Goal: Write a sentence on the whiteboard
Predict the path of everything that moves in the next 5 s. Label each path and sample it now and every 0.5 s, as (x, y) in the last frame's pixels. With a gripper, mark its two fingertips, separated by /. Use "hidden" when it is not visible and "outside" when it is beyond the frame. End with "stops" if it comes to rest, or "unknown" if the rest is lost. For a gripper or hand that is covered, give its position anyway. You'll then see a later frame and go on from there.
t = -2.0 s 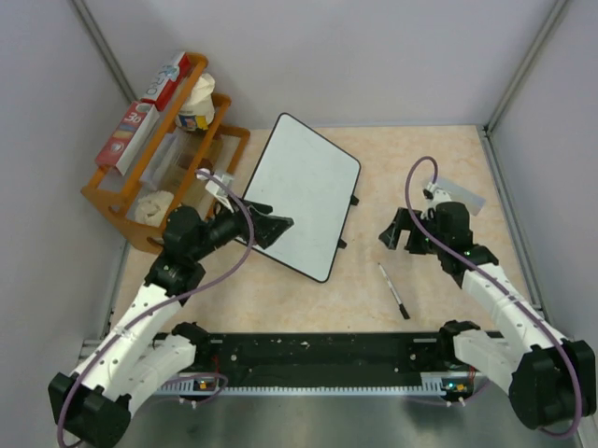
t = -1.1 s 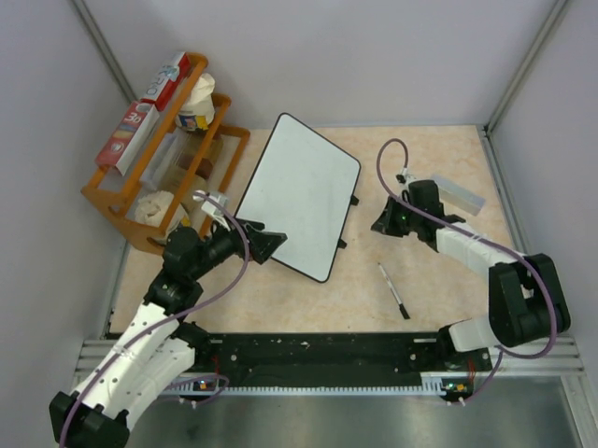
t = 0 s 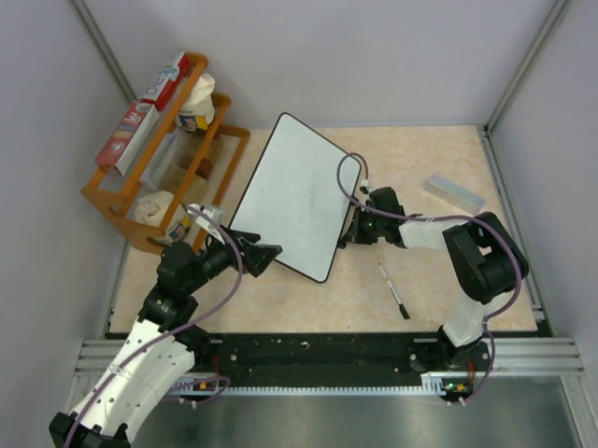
whiteboard: (299, 197) (287, 193) (286, 193) (286, 193) (285, 193) (285, 192) (289, 193) (311, 197) (337, 198) stops
robot's left gripper: (260, 235)/(280, 246) (259, 237)/(279, 247) (257, 241)/(279, 250) (257, 243)/(279, 252) (257, 243)/(279, 252) (257, 243)/(279, 253) (258, 245)/(279, 254) (258, 247)/(280, 255) (261, 248)/(282, 257) stops
robot's right gripper: (342, 240)/(342, 240) (309, 250)/(309, 250) (319, 248)/(319, 248) (331, 244)/(350, 239) (334, 234)/(344, 232) (334, 228)/(337, 227) (338, 233)/(341, 232) (354, 248)/(358, 248) (370, 255)/(374, 255) (372, 256)/(378, 257) (371, 254)/(382, 256)

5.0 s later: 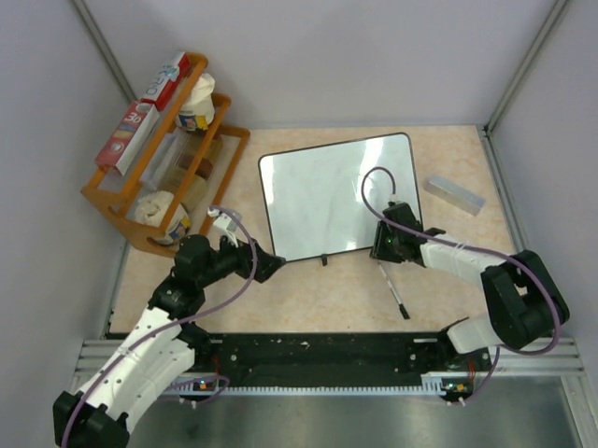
marker pen: (393, 290) (391, 290) (384, 291) (365, 297) (358, 299) (358, 299) (358, 299) (358, 299) (354, 298) (337, 287) (330, 249)
robot's left gripper: (263, 250)/(284, 259) (271, 248)/(292, 258) (283, 243)/(302, 256) (282, 241)/(300, 255) (284, 246)/(302, 260) (309, 262)/(328, 285) (351, 271)/(358, 303) (364, 290)/(357, 317) (362, 306)/(361, 307) (348, 283)/(348, 283) (334, 244)/(334, 244)
robot's right gripper: (372, 254)/(381, 256) (374, 259)/(399, 263) (383, 279)/(387, 279) (358, 283)/(359, 283) (330, 284)/(346, 277) (357, 252)/(382, 248) (383, 244)/(411, 246) (391, 243)/(420, 248) (392, 242)/(421, 247) (388, 242)/(416, 245) (365, 234)/(382, 224)

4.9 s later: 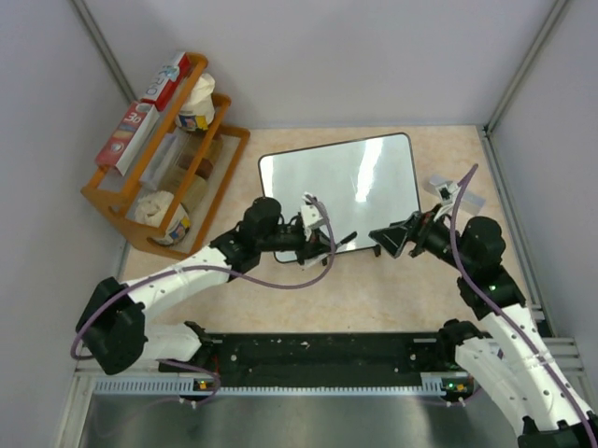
marker pen: (330, 250) (327, 240) (328, 242) (328, 245) (327, 248) (330, 246) (330, 245) (334, 245) (338, 245) stops
robot's left gripper: (336, 247)/(336, 247) (331, 234)/(331, 234) (331, 236)/(331, 236) (331, 237)/(331, 237) (332, 241)/(332, 241) (322, 233)/(329, 257) (323, 241)/(330, 262) (328, 259)/(328, 259) (325, 262)/(325, 262) stops
robot's right gripper: (370, 232)/(390, 224) (339, 235)/(348, 224) (332, 230)/(333, 228) (332, 230)/(333, 227) (329, 227)/(330, 227) (333, 225)/(333, 224) (334, 223)/(335, 223) (329, 236)/(341, 221) (329, 252)/(333, 240) (323, 258)/(324, 253) (323, 254)/(324, 252)

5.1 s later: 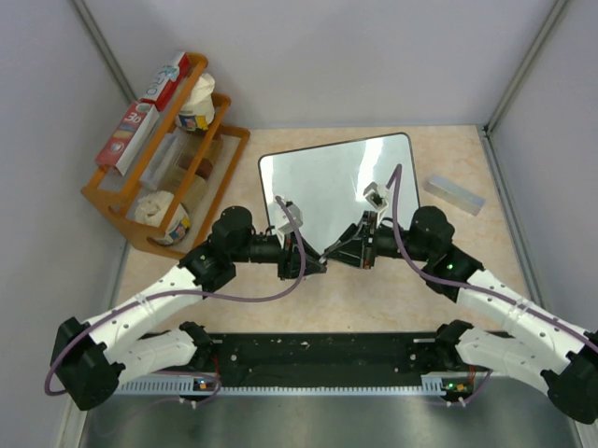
whiteboard: (341, 197) (341, 197) (341, 197) (341, 196) (342, 194) (343, 194) (346, 203) (352, 221) stops
marker pen: (342, 245) (350, 237) (384, 229) (387, 233) (388, 234) (389, 234) (390, 233) stops
robot's left gripper: (325, 261)/(326, 268) (299, 229)/(321, 249) (310, 256)/(335, 265) (313, 268)/(335, 271) (317, 261)/(333, 262) (325, 259)/(327, 259) (325, 267)/(327, 267) (329, 287)/(331, 287) (329, 312)/(351, 318) (299, 259)/(326, 265) (251, 230)/(270, 224)
robot's right gripper: (324, 253)/(324, 251) (345, 233)/(346, 232) (382, 223)/(384, 223) (384, 226)/(386, 226) (386, 226)/(388, 226) (385, 228)/(387, 228) (387, 228)/(390, 228) stops

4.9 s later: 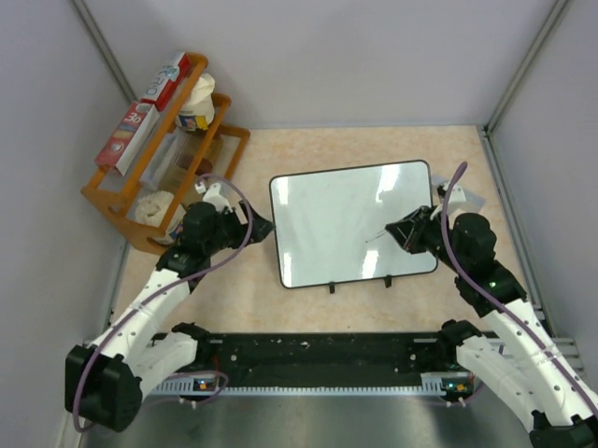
marker pen: (392, 229) (387, 229) (381, 222) (378, 221) (377, 221) (377, 221) (375, 219) (374, 218) (372, 208) (359, 186) (346, 176)
robot's left gripper: (253, 230)/(274, 225) (259, 229)/(272, 225) (257, 222)/(271, 221) (271, 213)/(280, 213) (288, 217)/(290, 217) (289, 223)/(289, 223) (292, 228)/(292, 228) (292, 231)/(292, 231) stops
robot's right gripper: (389, 224)/(391, 224) (384, 225)/(386, 225) (377, 218)/(379, 218) (375, 216)/(377, 216) (375, 217)/(377, 216) (374, 216)/(376, 215) (373, 214)/(375, 214) (370, 214)/(372, 214) (370, 205)/(372, 204) (354, 184)/(356, 183) (339, 173)/(341, 172)

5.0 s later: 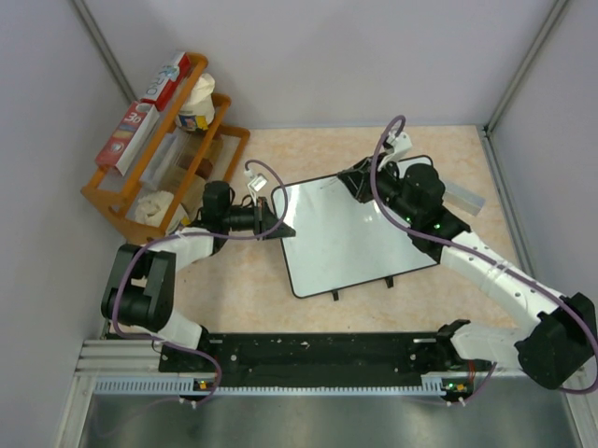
marker pen: (346, 176) (343, 176) (339, 173) (337, 175) (334, 178) (334, 179) (338, 180) (340, 185) (338, 189) (336, 187) (335, 186)
robot's right gripper: (339, 173)/(341, 172) (335, 173)/(338, 172) (331, 169)/(333, 169) (328, 172)/(331, 171) (325, 176)/(327, 175) (325, 176)/(327, 176) (329, 179)/(331, 178) (331, 182)/(334, 181) (329, 189)/(331, 188) (325, 187)/(327, 187) (338, 180)/(340, 180)

